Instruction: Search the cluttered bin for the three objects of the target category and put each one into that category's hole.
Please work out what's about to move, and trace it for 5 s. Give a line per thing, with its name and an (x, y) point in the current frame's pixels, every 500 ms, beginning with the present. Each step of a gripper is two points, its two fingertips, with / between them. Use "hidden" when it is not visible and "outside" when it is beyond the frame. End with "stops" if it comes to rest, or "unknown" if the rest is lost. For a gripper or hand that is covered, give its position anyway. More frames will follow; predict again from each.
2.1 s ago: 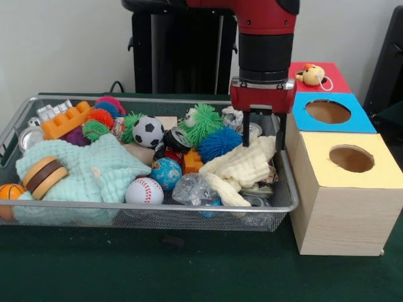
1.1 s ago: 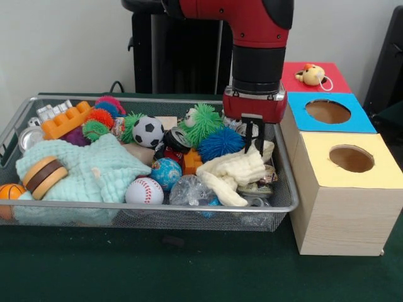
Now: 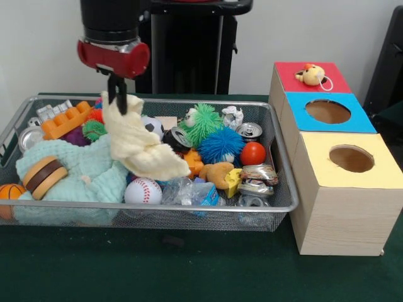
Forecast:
cream cloth: (140, 142) (116, 154) (114, 156) stops
gripper: (114, 111)/(114, 111) (118, 117)/(96, 112) (132, 121)/(109, 116) (157, 124)/(132, 120) (211, 129)/(185, 126) (224, 135)/(198, 133) (220, 152)/(195, 150) (221, 165)/(194, 163) (239, 173)/(211, 172) (264, 182)/(237, 180) (250, 184)/(224, 182)

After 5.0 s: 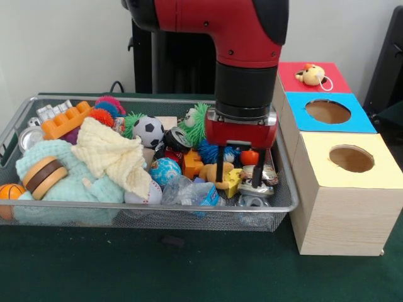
crushed plastic bottle with blue label: (191, 194) (191, 195) (190, 201) (190, 204) stops
gripper: (250, 184)/(224, 182) (226, 186)/(201, 183) (215, 197)/(191, 194) (216, 201)/(193, 197) (219, 185)/(195, 181) (219, 176)/(195, 173) (217, 197)/(194, 194) (218, 198)/(196, 195) (219, 178)/(196, 175) (219, 176)/(196, 173) (222, 182)/(199, 179)

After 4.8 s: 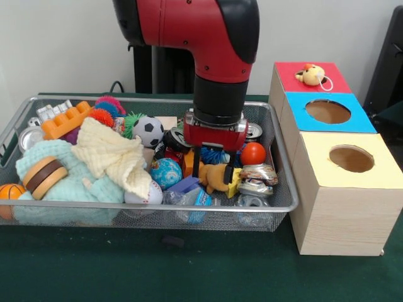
brown plush monkey: (214, 177) (214, 177) (214, 177) (212, 177) (213, 177) (214, 177) (215, 177) (215, 176) (216, 175) (215, 156) (212, 116)
gripper: (220, 181)/(198, 177) (222, 180)/(200, 177) (221, 173)/(199, 169) (210, 171)/(210, 171) (211, 171)/(209, 171) (222, 174)/(200, 171) (224, 175)/(202, 172) (222, 175)/(217, 174) (222, 172)/(222, 172) (222, 161)/(222, 161) (218, 115)/(218, 115)

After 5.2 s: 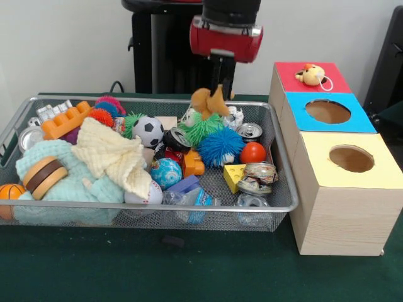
brown plush monkey: (210, 103) (224, 67) (259, 28) (277, 0) (286, 1) (300, 14) (295, 25) (292, 41) (287, 56) (283, 58) (287, 56)
gripper: (216, 103)/(216, 103) (227, 66)/(227, 66) (268, 19)/(268, 19) outside outside (306, 3)/(306, 3) (304, 12)/(304, 12) (300, 31)/(300, 31) (296, 49)/(296, 49) (289, 54)/(289, 54) (290, 51)/(290, 51)

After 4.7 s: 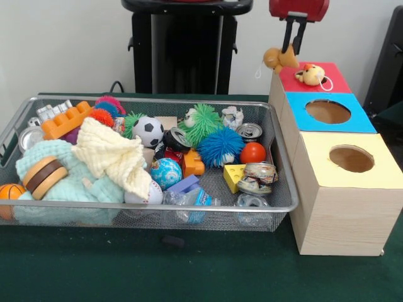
brown plush monkey: (281, 59) (291, 54) (302, 51) (311, 47) (317, 35) (315, 20) (311, 21) (313, 25) (319, 31) (322, 36) (316, 44)
gripper: (287, 53)/(287, 53) (295, 49)/(295, 49) (311, 45)/(311, 45) (316, 42)/(316, 42) (323, 32)/(323, 32) (323, 13)/(323, 13) (316, 13)/(316, 13) (317, 17)/(317, 17) (324, 24)/(324, 24) (330, 27)/(330, 27) (326, 36)/(326, 36)

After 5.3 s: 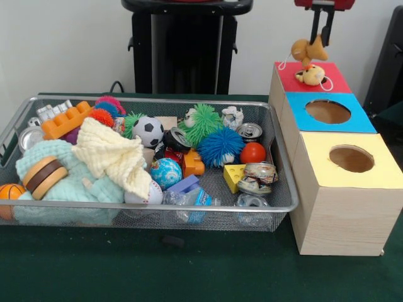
brown plush monkey: (309, 50) (301, 59) (302, 65) (307, 63) (311, 61) (310, 67) (303, 81) (304, 77) (309, 71) (306, 64) (307, 64)
gripper: (315, 44)/(315, 44) (307, 52)/(307, 52) (307, 59)/(307, 59) (311, 59)/(311, 59) (317, 52)/(317, 52) (316, 61)/(316, 61) (309, 80)/(309, 80) (311, 75)/(311, 75) (313, 66)/(313, 66) stops

